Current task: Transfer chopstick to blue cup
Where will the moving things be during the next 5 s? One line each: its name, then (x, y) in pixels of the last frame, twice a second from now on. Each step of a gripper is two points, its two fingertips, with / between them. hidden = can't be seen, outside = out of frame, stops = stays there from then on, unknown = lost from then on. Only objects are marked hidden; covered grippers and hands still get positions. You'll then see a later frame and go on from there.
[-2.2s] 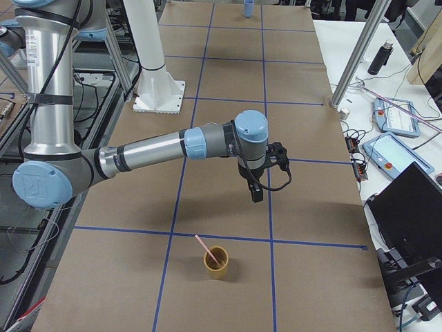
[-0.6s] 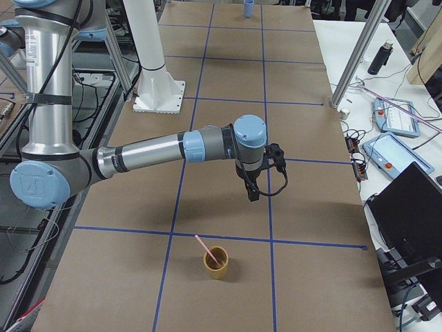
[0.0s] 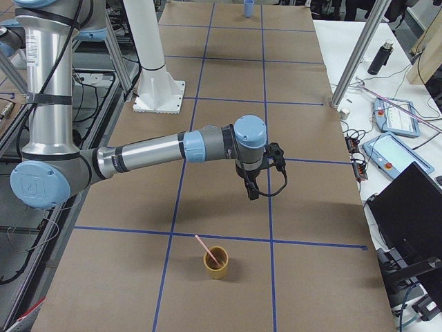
blue cup: (249, 8) (249, 8) (249, 8) (249, 8) (249, 8) (249, 8) (249, 8) (254, 8) (259, 7) (265, 6) (262, 32)
robot's left gripper: outside outside outside outside outside outside outside/(244, 1) outside/(244, 3) (249, 1)/(249, 1) outside (263, 16)/(263, 16)

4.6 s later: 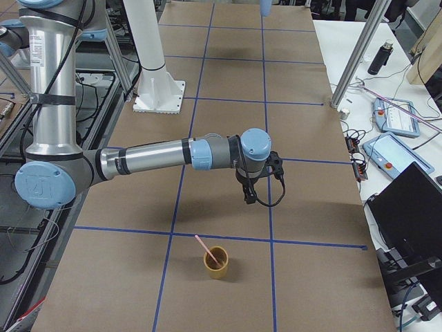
blue cup: (265, 6) (262, 35) (259, 65) (256, 82) (253, 88) (252, 91) stops
robot's left gripper: outside (263, 20)/(263, 20) (255, 60)/(256, 60) (251, 78)/(251, 78) (249, 80)/(249, 80) (249, 80)/(249, 81) (250, 69)/(253, 75) (252, 51)/(256, 57) (255, 47)/(259, 54) stops
robot's right gripper: (241, 177)/(247, 199) (242, 175)/(248, 198) (242, 175)/(248, 197) (241, 175)/(247, 197) (241, 175)/(247, 197) (241, 175)/(247, 197) (242, 175)/(249, 197) (256, 175)/(259, 198) (240, 201)/(237, 226) (230, 209)/(222, 233) (215, 218)/(209, 243)

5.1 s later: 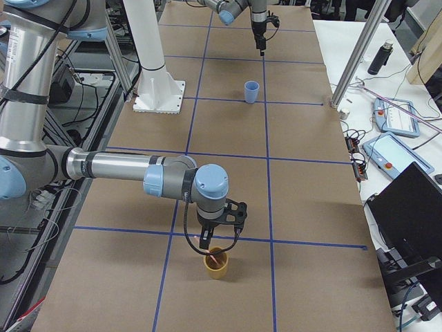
pink chopstick: (209, 252) (212, 250) (216, 247) (226, 242) (235, 236) (245, 229) (259, 204) (280, 153) (282, 111) (266, 87) (254, 72)
yellow-brown cup: (216, 262) (220, 257) (225, 253) (229, 256) (233, 259) (237, 261) stops
robot's right gripper: (213, 219)/(207, 244) (205, 228)/(201, 247) (202, 238)/(201, 243) (204, 239)/(203, 242) (212, 234)/(212, 237) (224, 217)/(223, 220) (240, 193)/(239, 196) (274, 130)/(273, 132) (274, 90)/(273, 92) (259, 68)/(258, 70) (246, 58)/(245, 60)

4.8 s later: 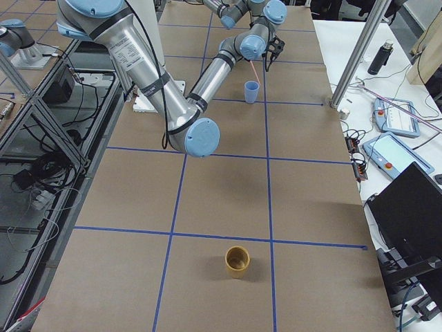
pink chopstick: (255, 71) (252, 72) (249, 75) (247, 80) (247, 83) hidden hidden hidden hidden (246, 86) (246, 86)
robot's left gripper: (258, 50)/(261, 56) (258, 51)/(261, 56) (257, 51)/(261, 57) (257, 51)/(261, 57) (257, 51)/(261, 57) (258, 51)/(261, 57) (260, 48)/(263, 53) (264, 29)/(264, 35) (262, 13)/(260, 19) (264, 6)/(261, 12) (264, 3)/(262, 9)
robot's right gripper: (249, 60)/(248, 61) (246, 57)/(245, 58) (242, 62)/(241, 63) (245, 67)/(244, 68) (249, 63)/(244, 70) (256, 57)/(247, 71) (271, 82)/(262, 99) (273, 122)/(268, 140) (266, 158)/(266, 178) (264, 164)/(266, 184) (265, 163)/(266, 183)

